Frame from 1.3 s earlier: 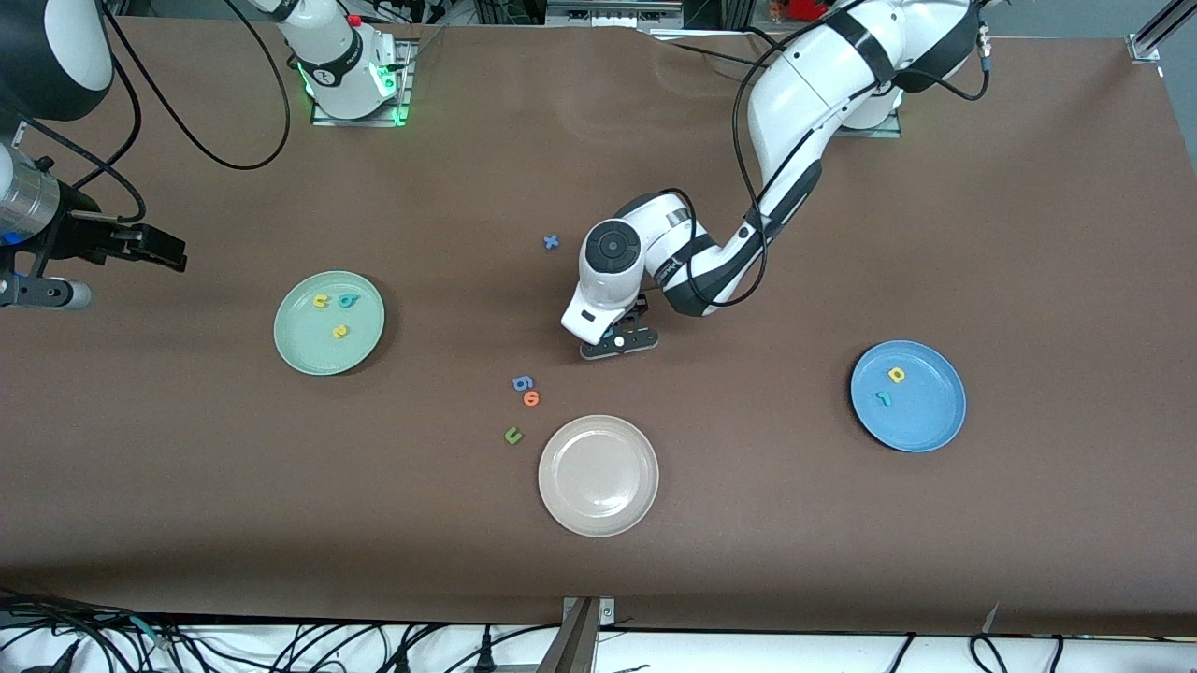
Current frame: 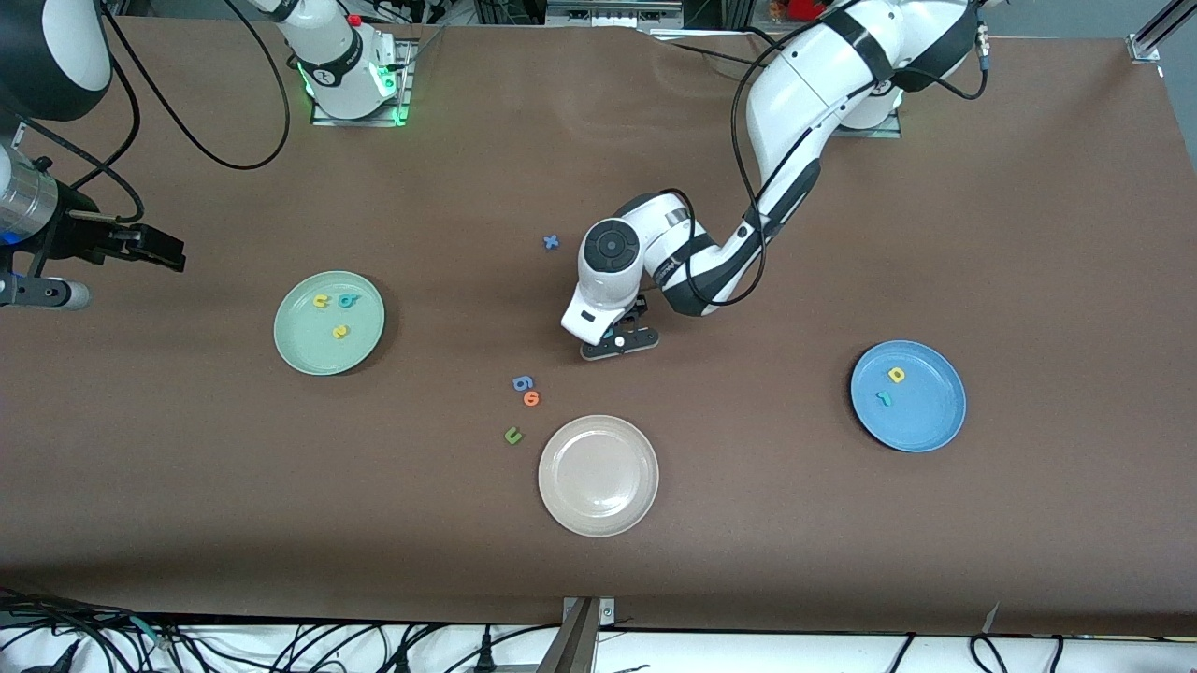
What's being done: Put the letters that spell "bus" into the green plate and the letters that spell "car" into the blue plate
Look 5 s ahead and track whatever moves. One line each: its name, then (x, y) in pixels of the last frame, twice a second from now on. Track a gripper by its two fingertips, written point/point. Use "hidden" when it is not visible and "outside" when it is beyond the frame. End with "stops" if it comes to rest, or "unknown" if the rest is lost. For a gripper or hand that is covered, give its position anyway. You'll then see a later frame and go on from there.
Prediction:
robot's left gripper: (599, 326)/(614, 323) (603, 327)/(613, 324) (603, 327)/(613, 325) (612, 337)/(621, 335) (651, 357)/(660, 354) (730, 367)/(740, 365) (814, 360)/(825, 361) (890, 370)/(901, 371) (907, 369)/(927, 371) (910, 364)/(968, 368) (957, 327)/(1022, 325)

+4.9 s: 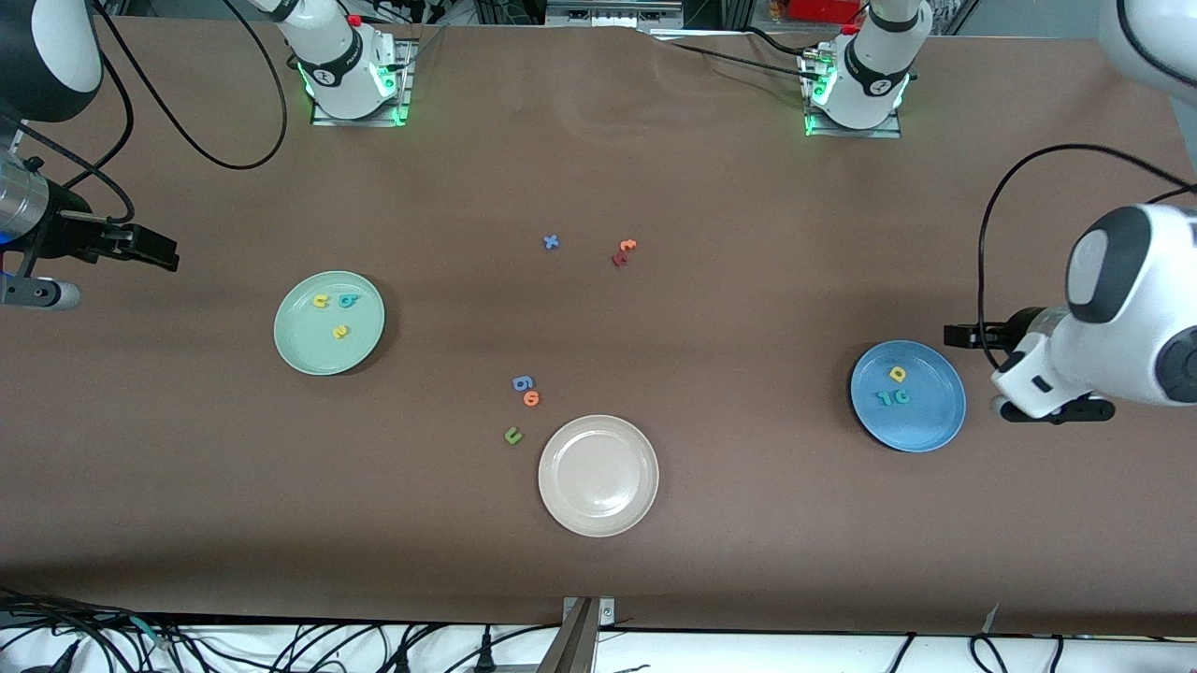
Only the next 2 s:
robot's left gripper: (953, 331)/(1018, 329) (993, 294)/(1062, 287) (1022, 267)/(1098, 263) (1011, 264)/(1085, 260) (1026, 265)/(1100, 259)

